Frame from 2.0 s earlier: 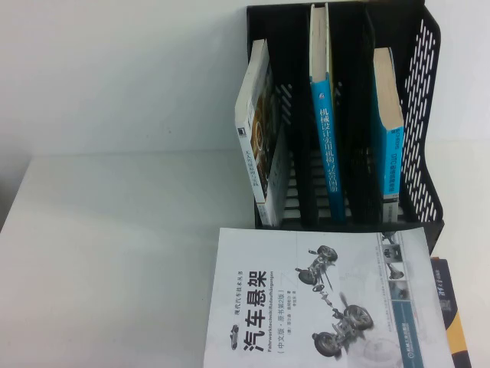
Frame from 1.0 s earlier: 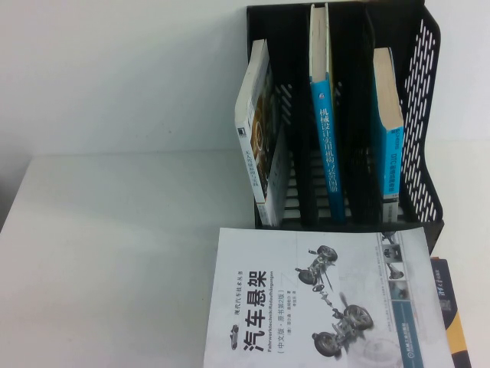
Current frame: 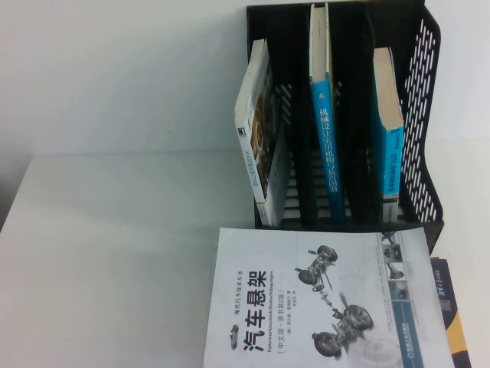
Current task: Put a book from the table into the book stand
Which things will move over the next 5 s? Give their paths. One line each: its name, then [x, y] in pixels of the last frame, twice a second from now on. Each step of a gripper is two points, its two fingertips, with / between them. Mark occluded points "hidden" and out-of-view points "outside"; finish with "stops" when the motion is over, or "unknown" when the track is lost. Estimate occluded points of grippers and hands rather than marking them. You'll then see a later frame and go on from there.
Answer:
white car suspension book: [325, 304] [325, 304] [325, 304] [325, 304] [325, 304] [324, 304] [307, 303] [300, 303] [298, 303] [276, 303] [266, 300]
robot's left gripper: outside [40, 289]/[40, 289] [86, 309]/[86, 309] [129, 327]/[129, 327] [178, 292]/[188, 283] [194, 281]/[204, 265] [200, 289]/[210, 273] [196, 281]/[207, 265] [184, 293]/[207, 262] [216, 326]/[228, 291] [219, 316]/[224, 303]
robot's right gripper: outside outside [462, 311]/[462, 312] [436, 282]/[436, 282] [457, 300]/[457, 300] [439, 314]/[440, 314] [411, 305]/[412, 305] [411, 302]/[411, 302] [411, 302]/[411, 302] [388, 305]/[388, 305] [381, 307]/[381, 307]

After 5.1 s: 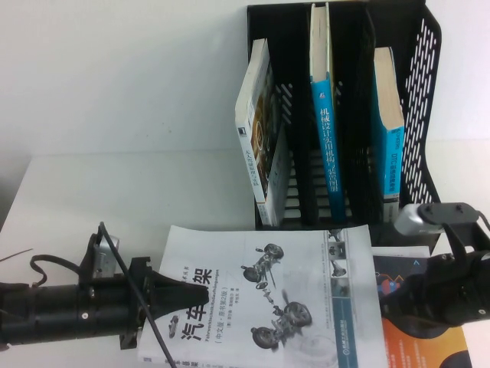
white car suspension book: [265, 300] [228, 274] [191, 195] [181, 65] [214, 46] [222, 67] [229, 87] [244, 104] [262, 91] [263, 64] [259, 90]
white paperback with brown cover picture: [262, 132] [262, 132] [262, 132] [272, 132] [295, 132] [298, 132] [301, 132] [305, 133] stops
tall hardcover with blue spine: [325, 111] [325, 111] [325, 111] [325, 111] [325, 111] [327, 111] [330, 111] [334, 110] [339, 110] [337, 110] [333, 110]
robot's left gripper: [219, 308]/[221, 302] [188, 281]/[191, 275] [156, 189]/[160, 184] [150, 37]/[157, 30] [180, 7]/outside outside [186, 50]/[195, 43] [260, 67]/[270, 64] [289, 56]/[300, 54] outside [267, 47]/[279, 46]
robot's right gripper: [382, 311]/[382, 311] [446, 326]/[446, 326] outside [488, 310]/[488, 310] [480, 299]/[481, 299] [465, 287]/[465, 287] [438, 285]/[438, 285] [438, 288]/[438, 288] [438, 290]/[438, 290] [439, 291]/[439, 291] [440, 294]/[440, 294]

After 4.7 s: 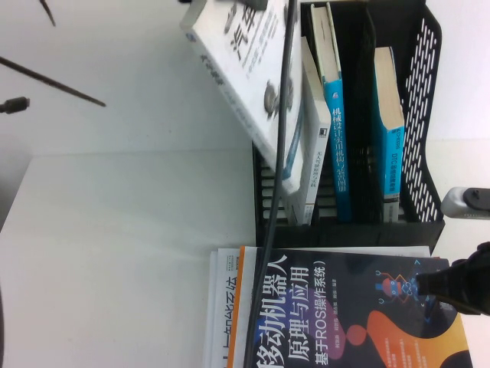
white car suspension book: [255, 77] [262, 99] [268, 107] [275, 73] [290, 48] [304, 47] [298, 32] [271, 16] [250, 33] [241, 66] [249, 100]
white paperback with brown cover picture: [305, 132] [306, 132] [307, 132] [311, 132] [314, 134] [315, 137] [310, 136] [301, 134] stops
tall hardcover with blue spine: [333, 110] [333, 110] [333, 110] [339, 110] [350, 110] [358, 110] [356, 110] [342, 111] [335, 112] stops
robot's left gripper: [274, 5]/[286, 3] [278, 55]/[289, 54] [304, 78]/[320, 75] [306, 21]/[317, 19] outside outside outside outside outside [244, 14]/[256, 11] [256, 45]/[267, 42]
robot's right gripper: [439, 291]/[439, 291] [440, 294]/[440, 294] [443, 294]/[443, 294] [446, 290]/[446, 290] [447, 293]/[447, 293] [447, 293]/[447, 293] [447, 293]/[447, 293] [447, 294]/[447, 294] [447, 293]/[447, 293] [449, 301]/[449, 301] [447, 298]/[447, 298]

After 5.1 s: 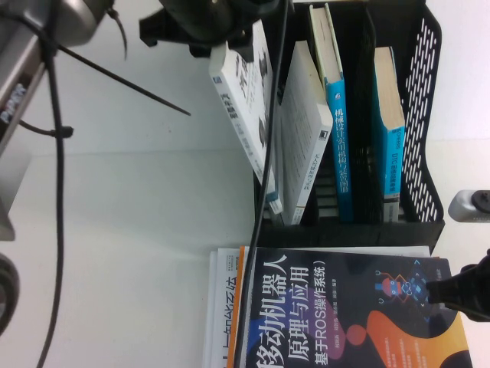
white car suspension book: [251, 107] [264, 132] [296, 130] stops
robot's left gripper: [264, 59]/[275, 56] [274, 104]/[301, 100] outside outside [102, 85]/[102, 86] [92, 166]/[93, 166] [92, 167]/[93, 167] outside [18, 349]/[19, 349] outside outside
robot's right gripper: [446, 298]/[446, 298] [445, 297]/[446, 297] outside outside outside outside outside outside outside stops

